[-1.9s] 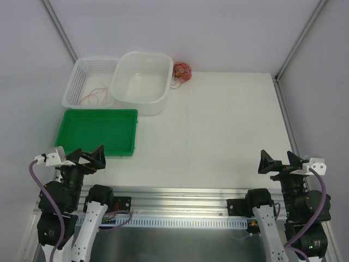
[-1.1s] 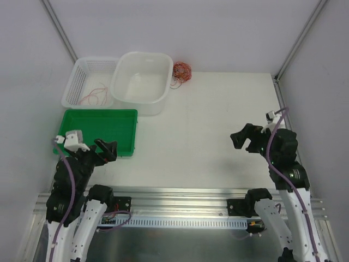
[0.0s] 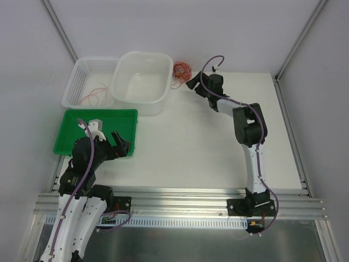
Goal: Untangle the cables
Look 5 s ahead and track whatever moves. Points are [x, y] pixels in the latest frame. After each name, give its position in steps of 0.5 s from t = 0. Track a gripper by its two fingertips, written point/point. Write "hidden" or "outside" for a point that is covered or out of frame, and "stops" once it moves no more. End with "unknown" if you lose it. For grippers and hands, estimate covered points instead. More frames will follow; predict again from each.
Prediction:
tangle of orange and black cables: [182, 73] [182, 73] [185, 82] [189, 92] [188, 111] [181, 148] [179, 154] [179, 155] [184, 157] [187, 159] [188, 161]
single orange cable: [182, 73] [182, 73] [185, 82] [189, 92] [189, 111] [182, 148] [181, 154] [181, 154] [185, 157] [187, 158] [189, 160]
robot's left gripper: [111, 145]/[129, 142] [110, 144]/[128, 142] [109, 145]/[127, 142] [110, 145]/[128, 142] [114, 146]/[131, 144] [122, 148]/[138, 147] [133, 152]/[148, 151] [146, 159]/[163, 159] [158, 154]/[175, 156] [167, 156]/[180, 157] [173, 153]/[182, 156]
robot's right gripper: [187, 83]/[195, 88] [185, 77]/[192, 82] [189, 79]/[189, 79] [195, 92]/[195, 92] [195, 120]/[195, 120] [189, 159]/[190, 159] [200, 161]/[214, 159] [183, 155]/[196, 151] [194, 158]/[194, 158] [197, 159]/[197, 159] [197, 160]/[197, 160]

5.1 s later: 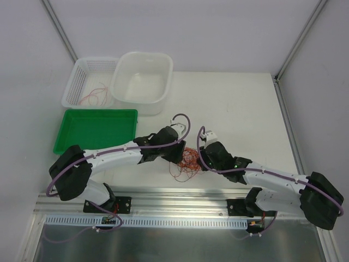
tangle of orange and black cables: [189, 161] [189, 161] [189, 161] [193, 159] [198, 156] [220, 140] [210, 143] [186, 150] stops
single orange cable: [189, 160] [189, 160] [189, 160] [194, 159] [200, 156] [224, 139] [214, 142] [189, 150] [187, 151] stops
robot's left gripper: [174, 154]/[182, 158] [172, 154]/[179, 157] [175, 159]/[180, 162] [175, 163]/[177, 164] [162, 146]/[162, 146] [138, 133]/[139, 133] [129, 134]/[129, 134] [156, 154]/[157, 154] [149, 155]/[160, 155] [159, 152]/[171, 152] [172, 151]/[173, 151]
robot's right gripper: [198, 161]/[198, 161] [198, 161]/[198, 161] [198, 161]/[198, 161] [198, 161]/[198, 161] [214, 155]/[214, 155] [249, 137]/[249, 137] [238, 146]/[246, 147] [210, 154]/[220, 152] [188, 153]/[198, 149] [186, 153]/[196, 149] [190, 155]/[193, 154]

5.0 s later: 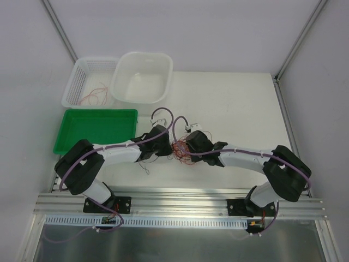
tangle of orange and black cables: [185, 150] [181, 139] [184, 145] [187, 149] [190, 153] [192, 156] [196, 159] [210, 153] [223, 153] [212, 149] [205, 156]
single orange cable: [186, 150] [184, 139] [188, 145] [190, 149] [192, 153] [195, 157] [198, 161] [212, 156] [226, 156] [214, 154] [206, 161]
robot's left gripper: [172, 151]/[172, 151] [154, 138]/[154, 138] [154, 140]/[155, 140] [167, 156]/[167, 156] [174, 158]/[174, 158] [174, 159]/[174, 159] [167, 152]/[167, 152] [165, 144]/[165, 144] [164, 145]/[164, 145] [158, 147]/[161, 146] [164, 154]/[177, 155]
robot's right gripper: [191, 155]/[193, 154] [229, 140]/[229, 140] [256, 136]/[256, 136] [225, 150]/[238, 148] [192, 159]/[202, 152] [176, 162]/[182, 156] [186, 160]/[186, 160] [220, 151]/[220, 151] [243, 146]/[243, 146] [220, 139]/[226, 138] [207, 151]/[221, 147]

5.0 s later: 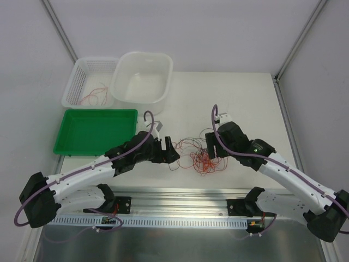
tangle of orange and black cables: [204, 156] [203, 157] [202, 159] [195, 152] [186, 145] [180, 153] [203, 156] [203, 156] [203, 156] [209, 152] [222, 147]
single orange cable: [205, 161] [204, 162] [202, 163] [188, 158] [174, 155] [171, 160] [176, 164] [176, 164] [177, 165] [178, 160] [176, 149]
robot's left gripper: [166, 155]/[179, 156] [187, 158]/[200, 160] [194, 163]/[194, 163] [171, 141]/[172, 141] [164, 144]/[164, 144] [172, 147]/[173, 147] [180, 130]/[196, 133] [155, 157]/[172, 157] [157, 161]/[170, 161] [164, 161]/[165, 161] [145, 140]/[145, 140]
robot's right gripper: [208, 150]/[222, 146] [206, 159]/[219, 155] [206, 161]/[208, 161] [233, 137]/[233, 137] [225, 140]/[229, 139] [211, 153]/[222, 150] [214, 152]/[226, 148] [211, 157]/[224, 154] [207, 159]/[220, 155] [197, 157]/[211, 153] [224, 145]/[224, 145]

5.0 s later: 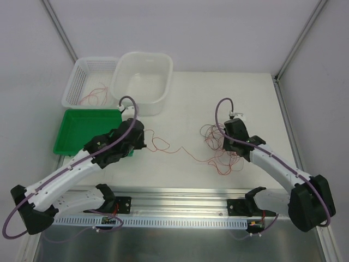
tangle of orange and black cables: [222, 146] [239, 145] stops
single orange cable: [176, 148] [149, 124] [138, 128] [147, 102] [155, 90] [160, 123] [160, 123] [160, 123] [157, 114] [150, 94] [145, 86]
robot's left gripper: [143, 137]/[143, 137] [108, 105]/[108, 105] [126, 95]/[126, 95] [131, 50]/[132, 50] [137, 39]/[137, 39] [131, 75]/[150, 74] [153, 122]/[170, 120] [159, 132]/[169, 130] [164, 124]/[164, 124] [154, 66]/[155, 66] [142, 66]/[158, 66]
robot's right gripper: [227, 144]/[227, 144] [242, 141]/[244, 142] [226, 139]/[239, 142] [216, 142]/[233, 141] [219, 148]/[236, 147] [219, 152]/[236, 150] [218, 155]/[235, 153] [220, 156]/[237, 154] stops

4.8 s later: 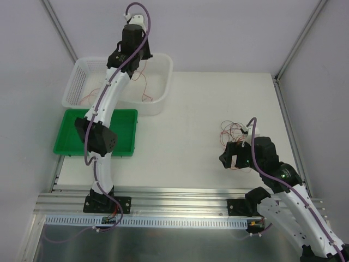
tangle of orange and black cables: [238, 146] [238, 146] [238, 146] [230, 150] [213, 153] [201, 148] [200, 149] [199, 149] [199, 151] [200, 154] [197, 156]
single orange cable: [143, 83] [147, 89] stops
robot's left gripper: [147, 50]/[149, 50] [142, 81]/[161, 80] [147, 140]/[165, 143] [147, 157]/[164, 157] [162, 154]/[178, 156] [175, 154]/[189, 160] [186, 154]/[195, 164] [193, 157]/[198, 166] [193, 155]/[199, 164] [192, 155]/[192, 156] [182, 151]/[182, 151]
robot's right gripper: [220, 157]/[237, 154] [226, 155]/[245, 155] [233, 147]/[249, 151] [229, 153]/[231, 153] [205, 142]/[205, 142] [199, 141]/[199, 141] [198, 142]/[198, 142] [196, 143]/[196, 143] [196, 144]/[196, 144] [200, 143]/[207, 142] [198, 147]/[213, 143]

